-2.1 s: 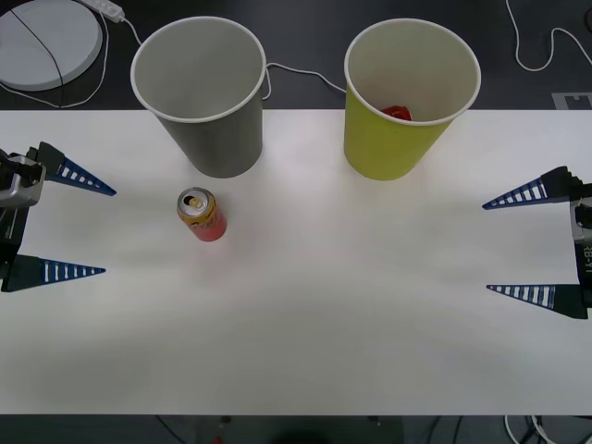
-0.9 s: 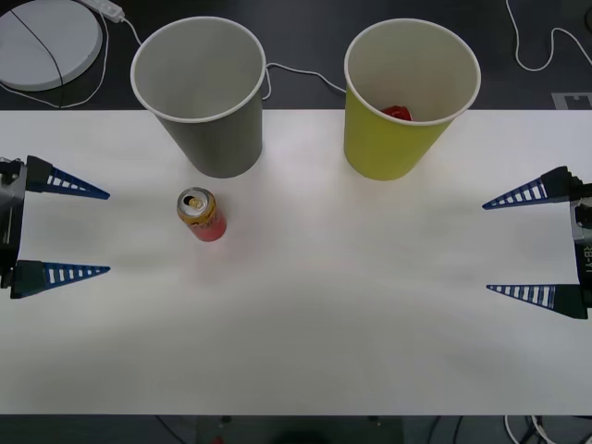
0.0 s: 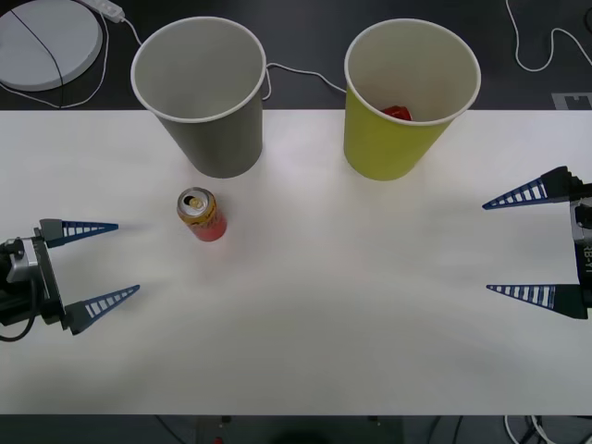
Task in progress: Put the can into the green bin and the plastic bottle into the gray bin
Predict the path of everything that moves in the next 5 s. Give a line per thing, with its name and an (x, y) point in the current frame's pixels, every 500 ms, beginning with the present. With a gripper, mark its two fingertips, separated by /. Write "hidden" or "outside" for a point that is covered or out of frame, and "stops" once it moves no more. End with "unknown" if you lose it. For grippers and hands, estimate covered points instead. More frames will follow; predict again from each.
orange and red Coca-Cola can: (202, 215) (202, 215) (202, 215) (202, 215) (202, 215) (202, 215) (202, 216) (202, 216) (196, 218) (171, 223) (139, 222)
robot's left gripper: (138, 287)/(119, 231) (150, 279)/(125, 229) (172, 264)/(144, 219) (191, 248)/(162, 205) (210, 243)/(180, 200) (227, 237)/(198, 195) (235, 231)/(207, 190) (225, 216)/(218, 206) (216, 218)/(210, 208) (193, 231)/(189, 219) (161, 233)/(159, 221)

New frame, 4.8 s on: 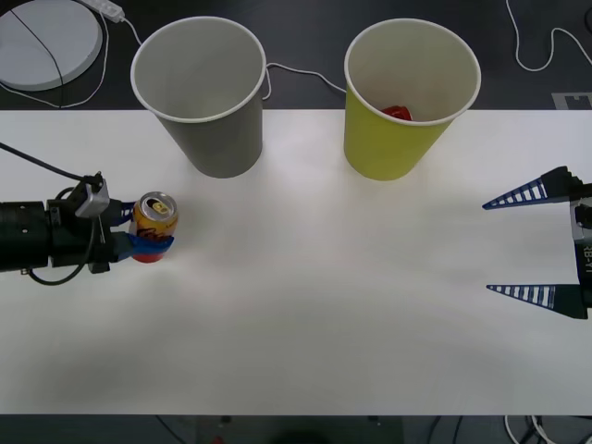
orange and red Coca-Cola can: (154, 227) (116, 216) (89, 195) (106, 150) (172, 85) (284, 27) (391, 0) (434, 1) (447, 8) (440, 28) (413, 122)
robot's left gripper: (174, 233)/(171, 221) (138, 229)/(137, 215) (110, 209)/(108, 194) (135, 174)/(133, 158) (197, 108)/(193, 93) (311, 41)/(304, 28) (407, 2)/outside (452, 3)/outside (463, 17)/(450, 6) (469, 20)/outside (474, 24)/outside

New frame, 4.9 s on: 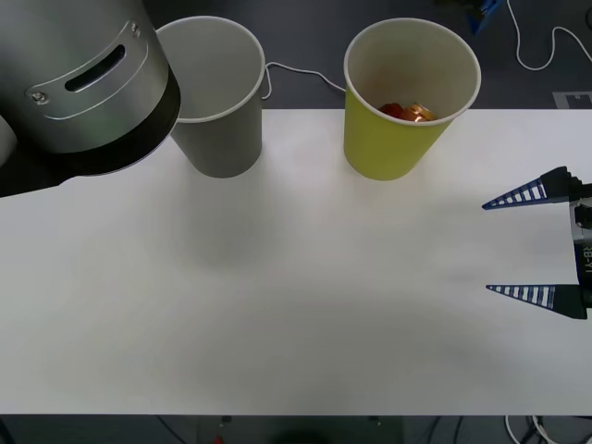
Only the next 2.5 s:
robot's left gripper: (475, 25)/outside (441, 5)/outside (332, 33)/outside (226, 93)/(210, 31) (156, 152)/(153, 81) (112, 210)/(117, 134)

